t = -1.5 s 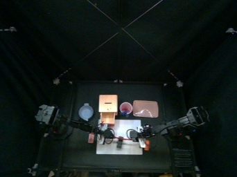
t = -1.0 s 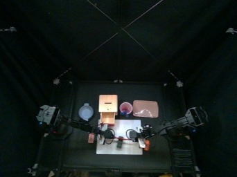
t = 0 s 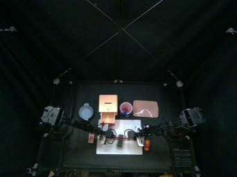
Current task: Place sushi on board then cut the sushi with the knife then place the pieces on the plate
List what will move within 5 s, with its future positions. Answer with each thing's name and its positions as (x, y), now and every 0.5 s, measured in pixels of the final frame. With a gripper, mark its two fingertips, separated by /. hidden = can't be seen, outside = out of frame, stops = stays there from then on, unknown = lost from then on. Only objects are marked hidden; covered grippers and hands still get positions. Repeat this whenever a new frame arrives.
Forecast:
red knife: (122, 138) (122, 137) (123, 138) (123, 140) (122, 140) (122, 140) (121, 141) (121, 142) (122, 143) (120, 144) (120, 144)
left gripper: (117, 137)/(116, 138) (115, 136)/(115, 137) (115, 137)/(114, 138) (115, 138)/(115, 139) (115, 139)/(115, 140) (115, 139)/(115, 140) (116, 140)/(115, 141) (115, 141)/(115, 142) (115, 142)/(115, 143) stops
right gripper: (128, 138)/(129, 139) (128, 137)/(129, 139) (128, 138)/(129, 139) (128, 140)/(129, 141) (128, 141)/(129, 142) (128, 141)/(128, 142) (127, 142)/(127, 143) (127, 142)/(127, 143) (128, 143)/(128, 144) (126, 144)/(126, 145) (125, 144)/(125, 146)

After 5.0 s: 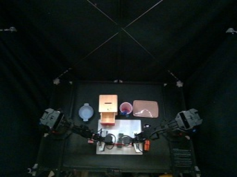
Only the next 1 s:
red knife: (120, 144) (120, 143) (129, 144)
left gripper: (115, 144)/(114, 145) (113, 142)/(113, 143) (116, 129)/(116, 135)
right gripper: (125, 144)/(125, 146) (125, 143)/(126, 144) (130, 143)/(130, 144)

